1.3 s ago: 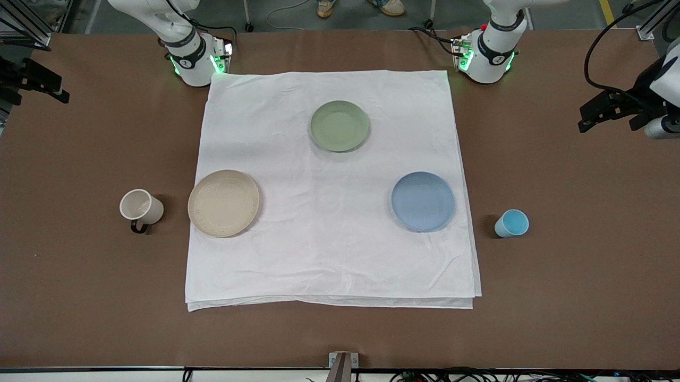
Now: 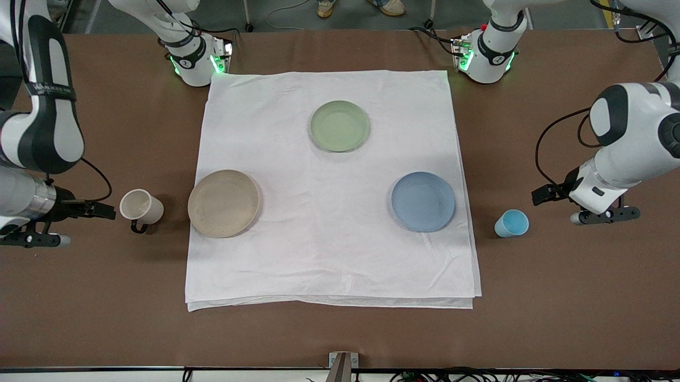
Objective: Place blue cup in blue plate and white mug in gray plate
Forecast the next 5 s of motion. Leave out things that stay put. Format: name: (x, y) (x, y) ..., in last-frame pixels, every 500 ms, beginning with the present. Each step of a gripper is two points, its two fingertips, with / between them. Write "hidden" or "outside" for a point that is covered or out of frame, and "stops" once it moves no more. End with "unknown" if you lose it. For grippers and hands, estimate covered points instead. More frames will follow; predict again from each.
white mug with black handle: (141, 208) (141, 208) (145, 204) (170, 196) (204, 190) stops
blue cup: (511, 223) (511, 223) (507, 222) (485, 213) (446, 200) (425, 198) stops
robot's left gripper: (535, 203)/(567, 200) (516, 220)/(537, 217) (516, 224)/(521, 224) (493, 213)/(494, 213) (444, 197)/(445, 197) (431, 199)/(436, 198) (467, 203)/(495, 194) (542, 182)/(582, 171) (577, 139)/(624, 133) (563, 118)/(608, 114) (562, 118)/(607, 116)
robot's right gripper: (79, 214)/(113, 216) (109, 225)/(136, 228) (132, 223)/(143, 224) (156, 213)/(159, 214) (210, 205)/(213, 205) (199, 210)/(216, 213) (161, 205)/(192, 207) (39, 160)/(76, 161) (15, 153)/(57, 154) (36, 153)/(76, 154) (36, 119)/(76, 121)

